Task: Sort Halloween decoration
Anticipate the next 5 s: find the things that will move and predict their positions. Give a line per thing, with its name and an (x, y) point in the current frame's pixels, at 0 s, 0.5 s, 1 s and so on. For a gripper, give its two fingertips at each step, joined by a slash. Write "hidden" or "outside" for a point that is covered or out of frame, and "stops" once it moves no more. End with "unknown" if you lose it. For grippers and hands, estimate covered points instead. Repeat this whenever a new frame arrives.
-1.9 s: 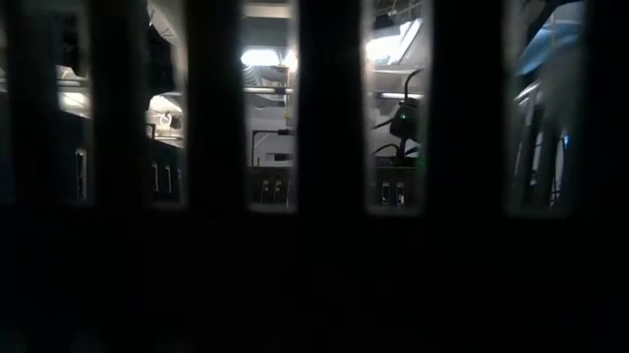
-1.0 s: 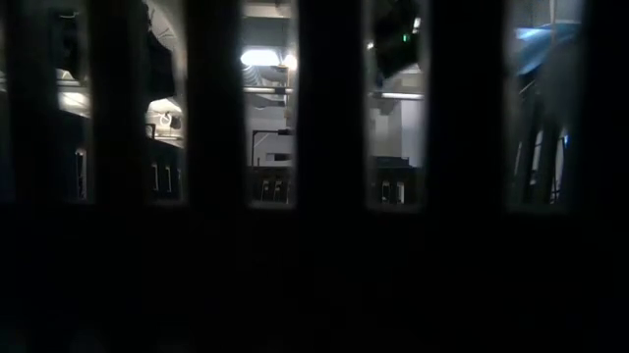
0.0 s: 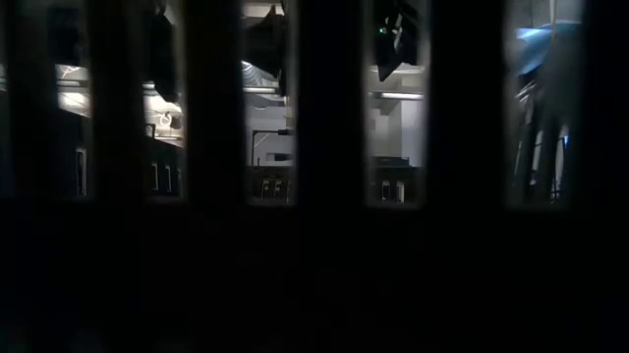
left gripper: (201, 83)/(172, 101) (201, 86)/(168, 105) (201, 88)/(164, 108) (201, 89)/(161, 112) (201, 91)/(160, 113) (201, 94)/(159, 115) (201, 96)/(157, 117) (198, 121)/(165, 136) (193, 143)/(163, 154) (197, 147)/(172, 152) (206, 142)/(177, 147)
right gripper: (226, 54)/(236, 61) (225, 56)/(235, 62) (224, 58)/(234, 64) (224, 58)/(234, 64) (224, 58)/(233, 64) (222, 62)/(232, 68) (221, 66)/(231, 72) (221, 76)/(231, 84) (288, 78)/(310, 84) (329, 83)/(349, 88) (339, 88)/(359, 88)

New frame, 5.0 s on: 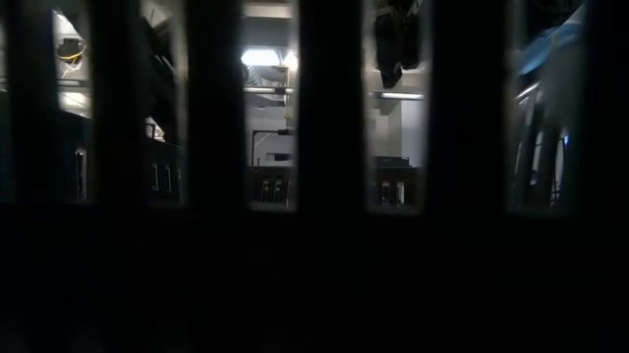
left gripper: (206, 142)/(177, 147) (203, 145)/(176, 147) (201, 147)/(175, 146) (207, 151)/(182, 148) (218, 159)/(194, 154) (221, 162)/(197, 157) (226, 150)/(201, 145) (179, 120)/(155, 118) (118, 108)/(93, 107) (93, 120)/(69, 117) (69, 132)/(44, 127)
right gripper: (339, 88)/(359, 88) (339, 88)/(359, 88) (341, 84)/(359, 84) (344, 76)/(359, 76) (344, 75)/(359, 76) (344, 78)/(359, 80) (344, 78)/(359, 80) (344, 78)/(359, 80) (344, 80)/(359, 82) (344, 83)/(359, 85) (344, 86)/(359, 88)

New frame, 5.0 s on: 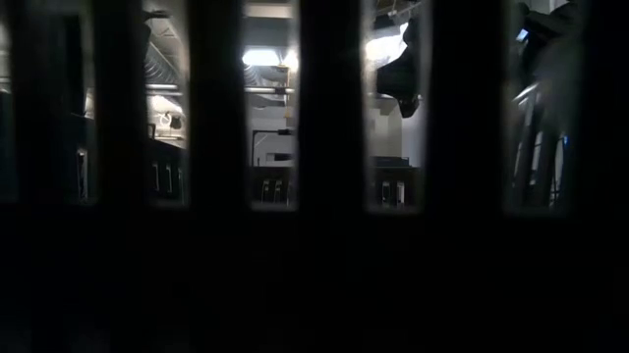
left gripper: (69, 132)/(44, 127) (69, 132)/(44, 127) (75, 130)/(46, 126) (84, 127)/(49, 123) stops
right gripper: (344, 86)/(359, 88) (344, 88)/(359, 89) (344, 88)/(359, 90) (365, 98)/(382, 100) (417, 123)/(439, 123) (447, 154)/(471, 154) (452, 176)/(477, 176) (452, 183)/(477, 183) (452, 186)/(477, 186) (452, 186)/(477, 186) (444, 175)/(473, 175)

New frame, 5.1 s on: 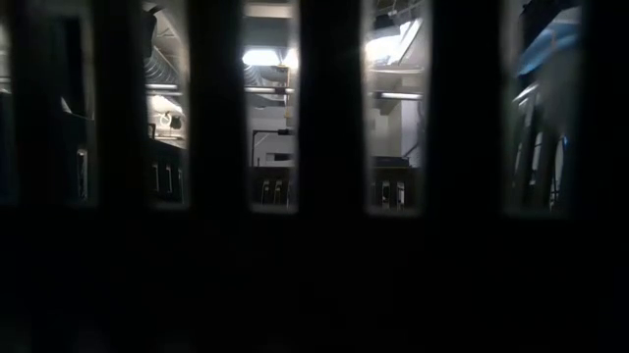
left gripper: (84, 127)/(49, 123) (84, 127)/(49, 123) (84, 127)/(49, 123) (86, 126)/(51, 120) (92, 123)/(53, 114) (129, 111)/(101, 101) (232, 122)/(200, 114) (225, 138)/(196, 129) (196, 150)/(170, 141) (181, 159)/(154, 149) (166, 167)/(138, 157)
right gripper: (442, 172)/(472, 172) (369, 147)/(392, 151) (318, 111)/(347, 112) (292, 120)/(315, 111) (288, 113)/(310, 105) (305, 93)/(329, 91) (333, 84)/(354, 84) (342, 79)/(359, 81) stops

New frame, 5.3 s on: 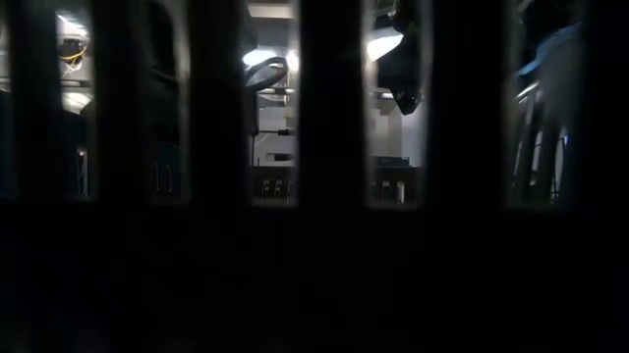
left gripper: (157, 172)/(128, 162) (139, 167)/(110, 157) (122, 163)/(92, 153) (122, 130)/(92, 121) (100, 100)/(61, 96) (78, 103)/(38, 100) (78, 113)/(40, 111) (110, 95)/(70, 96) (154, 67)/(114, 69) (151, 86)/(123, 79) (149, 92)/(123, 83)
right gripper: (344, 80)/(359, 83) (340, 80)/(354, 82) (335, 79)/(350, 82) (334, 78)/(349, 81) (334, 78)/(349, 81) (334, 78)/(349, 81) (334, 78)/(349, 81) (334, 80)/(349, 83) (334, 83)/(349, 86) (338, 95)/(353, 98) (389, 119)/(410, 120)

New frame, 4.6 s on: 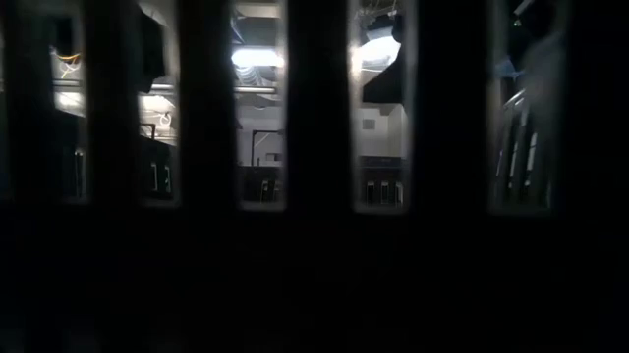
right gripper: (339, 98)/(354, 101) (402, 124)/(424, 125) (433, 152)/(458, 152) (437, 175)/(462, 175) (435, 184)/(460, 184) (426, 172)/(450, 172) (408, 159)/(437, 160) (368, 155)/(415, 159) (363, 188)/(402, 188) (359, 196)/(398, 196) (359, 196)/(398, 196)

